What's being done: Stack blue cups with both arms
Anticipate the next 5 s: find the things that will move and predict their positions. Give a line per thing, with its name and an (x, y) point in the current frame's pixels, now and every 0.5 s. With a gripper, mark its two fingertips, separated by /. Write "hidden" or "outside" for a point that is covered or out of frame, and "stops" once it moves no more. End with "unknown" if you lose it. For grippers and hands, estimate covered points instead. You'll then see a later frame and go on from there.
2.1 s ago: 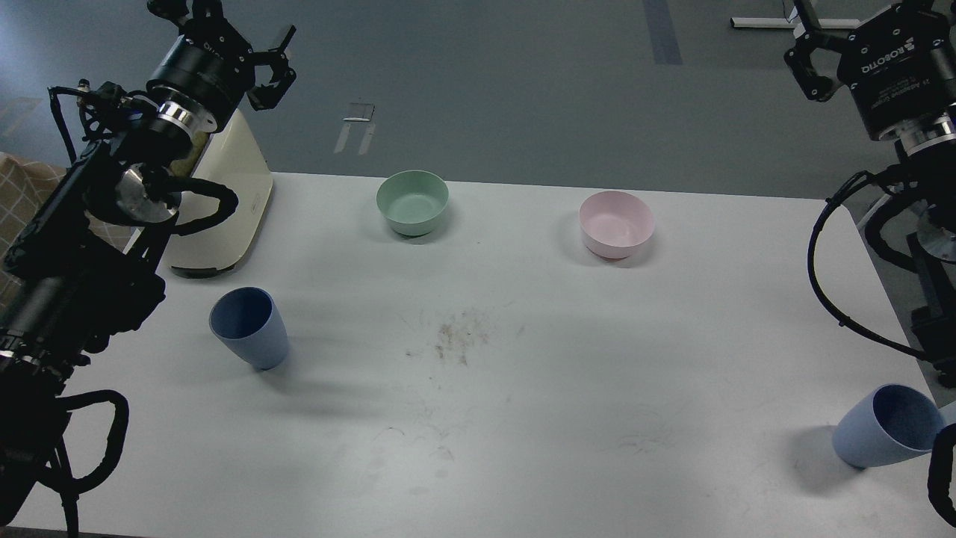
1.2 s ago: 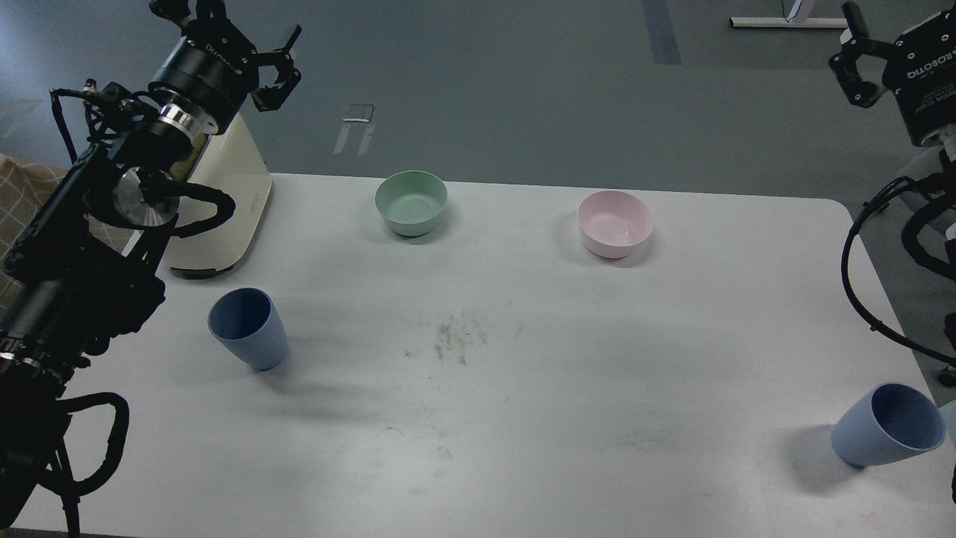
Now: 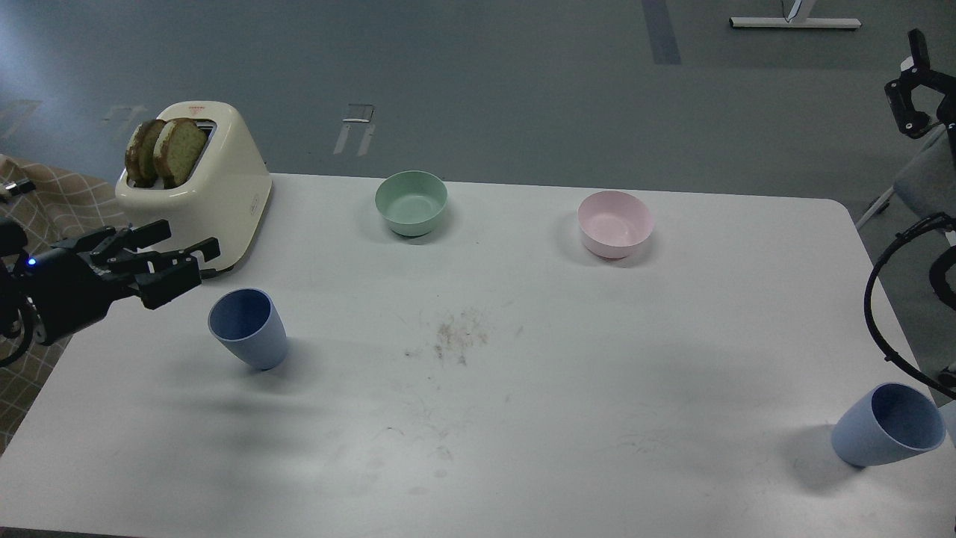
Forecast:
blue cup: (249, 327) (249, 327) (250, 327) (252, 325) (262, 315) (327, 278) (455, 299) (478, 318) (499, 318) stops
robot's left gripper: (216, 237)/(175, 223) (209, 292)/(179, 285) (215, 297)/(190, 294) (222, 303)/(212, 301) (225, 294)/(225, 294) (307, 243)/(307, 243) (449, 264)/(449, 264) (472, 288)/(472, 288) (496, 286)/(496, 286) (504, 304)/(481, 268) (514, 232)/(472, 202)
robot's right gripper: outside/(921, 29) outside outside/(954, 53) outside/(952, 67) outside/(950, 73) outside outside outside outside stops

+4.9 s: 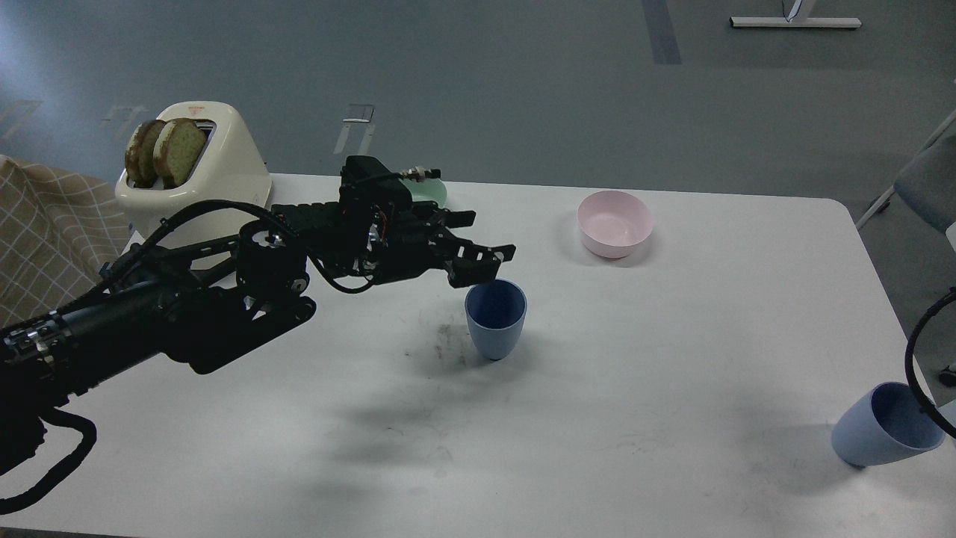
light blue cup: (887, 426) (887, 426) (887, 426) (887, 426) (887, 426) (884, 424) (893, 432) (876, 397) (790, 224) (591, 224) (520, 251)
robot's left gripper: (513, 260)/(474, 223) outside outside/(109, 22) (75, 10)/(155, 64) outside/(160, 51) (86, 2)/(167, 58) (94, 7)/(173, 62) (99, 11)/(177, 66) (100, 9)/(177, 65) stops
robot's right gripper: outside outside outside outside (898, 345)/outside (910, 413)/outside (934, 426)/(944, 428) (917, 405)/(917, 405) (836, 216)/(836, 216) (608, 212)/(608, 212) (542, 231)/(542, 231)

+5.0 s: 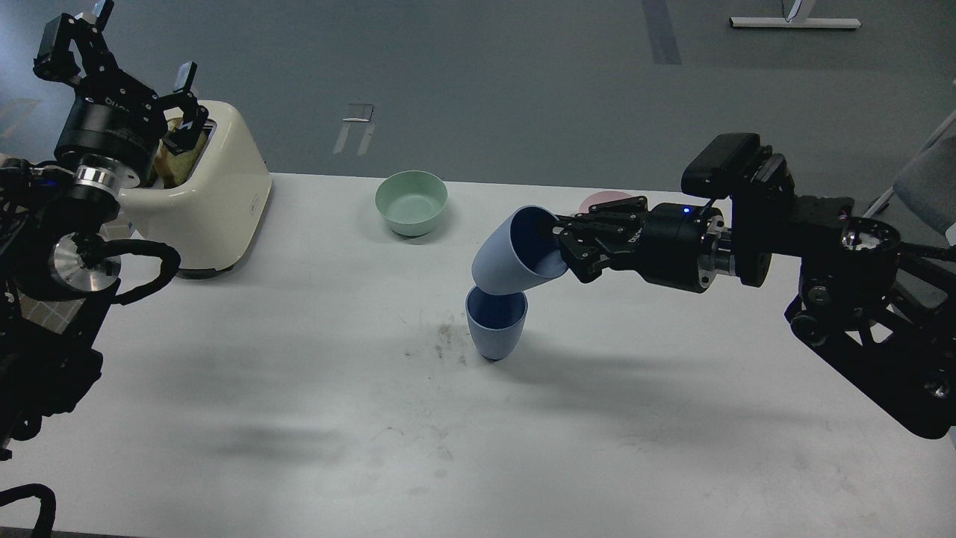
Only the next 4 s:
light blue cup: (520, 251) (528, 257) (542, 261) (535, 267) (514, 270) (508, 283) (491, 300) stops
robot's right gripper: (543, 229)/(543, 229) (549, 233)/(549, 233) (566, 244)/(566, 244) (555, 249)/(555, 249) (534, 249)/(534, 249) (527, 259)/(536, 252) (524, 262)/(537, 252) (520, 175)/(570, 150) outside

